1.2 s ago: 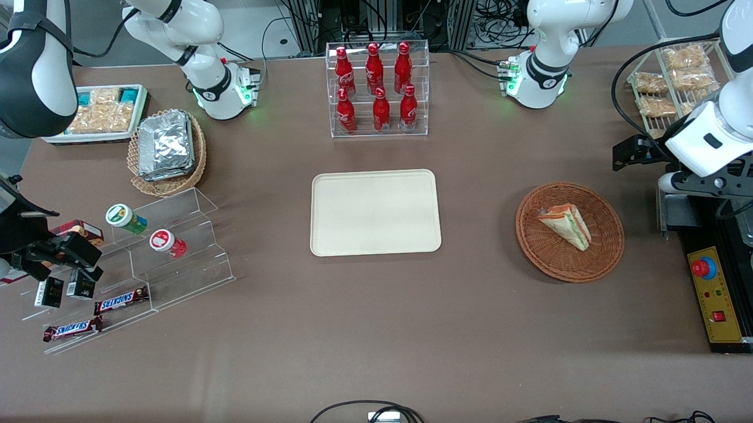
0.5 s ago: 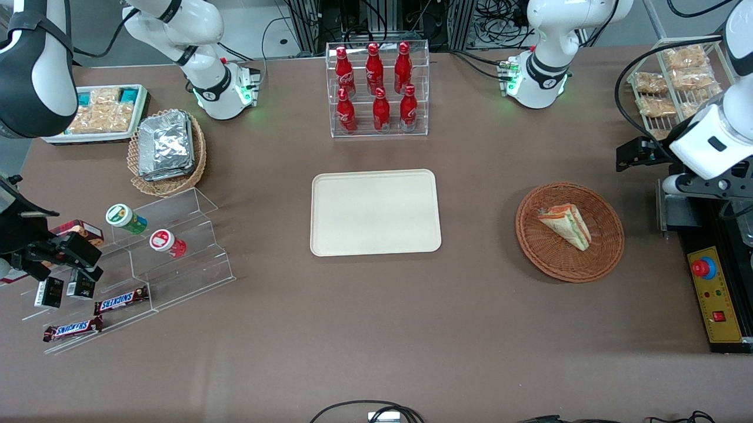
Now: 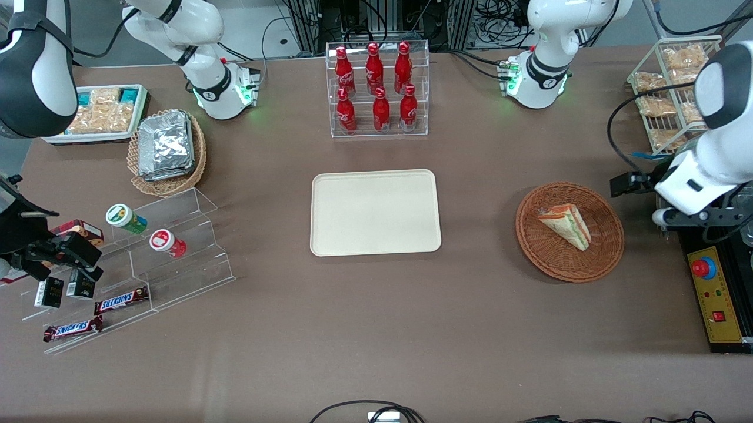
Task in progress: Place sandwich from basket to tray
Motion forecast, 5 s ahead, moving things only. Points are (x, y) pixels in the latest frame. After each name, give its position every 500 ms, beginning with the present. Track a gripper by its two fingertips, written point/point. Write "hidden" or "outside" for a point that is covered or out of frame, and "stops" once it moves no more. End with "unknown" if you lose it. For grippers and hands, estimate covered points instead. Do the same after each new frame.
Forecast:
wrapped triangular sandwich: (567, 224) (567, 224) (567, 224) (567, 224) (567, 224) (567, 224) (570, 225) (586, 216) (540, 211) (483, 206) (448, 202)
gripper: (614, 193)/(658, 193) (594, 210)/(631, 200) (578, 217)/(606, 201) (567, 220)/(591, 202) (559, 226)/(580, 207) (559, 227)/(574, 211) (563, 224)/(570, 217) (582, 210)/(588, 207) (533, 199)/(541, 198) (478, 190)/(486, 190) (444, 186)/(451, 186)

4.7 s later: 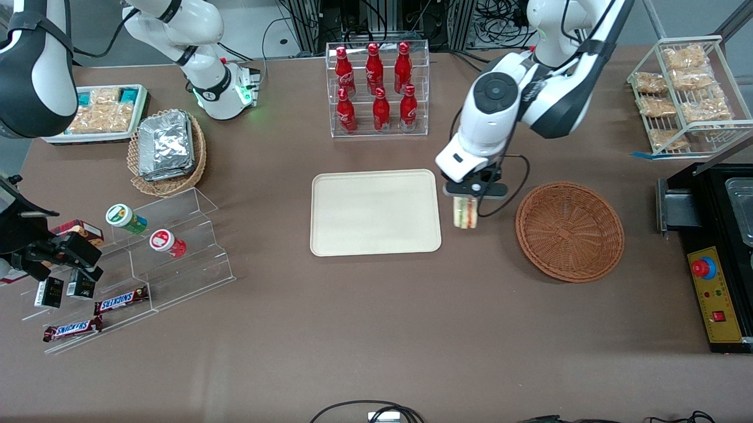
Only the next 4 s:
wrapped triangular sandwich: (465, 204) (439, 201) (423, 201) (417, 202) (413, 202) stops
gripper: (463, 188)/(470, 189) (437, 184)/(444, 185) (417, 188)/(423, 189) (411, 194)/(417, 194) (408, 192)/(413, 193) (397, 193)/(423, 194) (404, 213)/(436, 207) (457, 234)/(491, 220) (499, 227)/(536, 212)

